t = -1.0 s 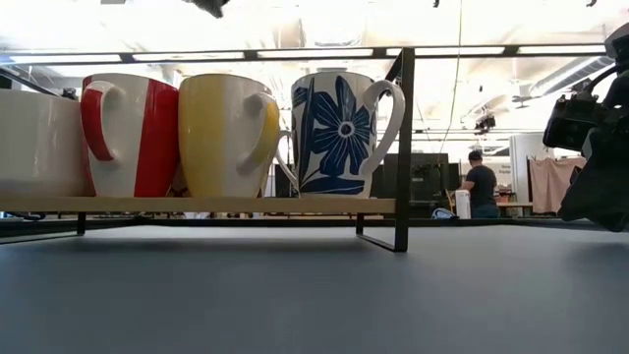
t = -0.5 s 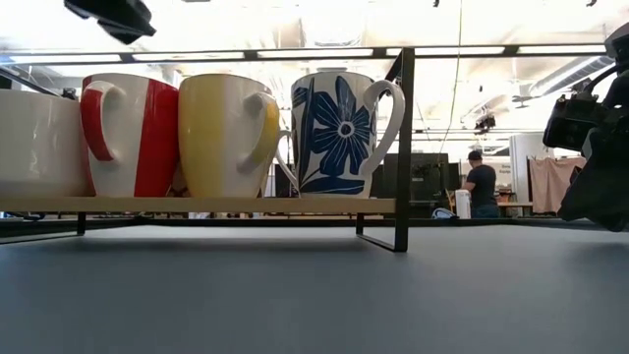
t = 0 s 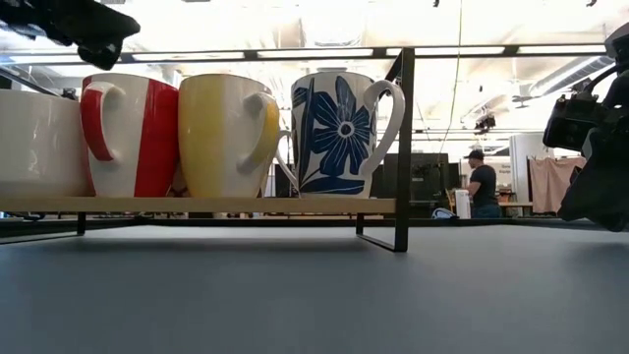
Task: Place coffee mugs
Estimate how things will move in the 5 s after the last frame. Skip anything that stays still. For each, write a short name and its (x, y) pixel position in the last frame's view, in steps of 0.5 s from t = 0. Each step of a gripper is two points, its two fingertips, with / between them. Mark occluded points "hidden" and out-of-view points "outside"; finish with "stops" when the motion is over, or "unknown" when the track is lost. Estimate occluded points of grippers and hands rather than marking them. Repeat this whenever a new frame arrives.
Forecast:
robot's left gripper: (139, 27)/(137, 25) (137, 19)/(135, 17) (136, 0)/outside stops
robot's right gripper: (569, 205)/(566, 214) (569, 205)/(565, 213) (569, 205)/(566, 213) (569, 205)/(566, 213) (569, 205)/(566, 213) (569, 205)/(566, 214) (569, 205)/(566, 214) (569, 205)/(565, 213) (548, 194)/(545, 202) (503, 107)/(502, 112) (504, 76)/(504, 81)

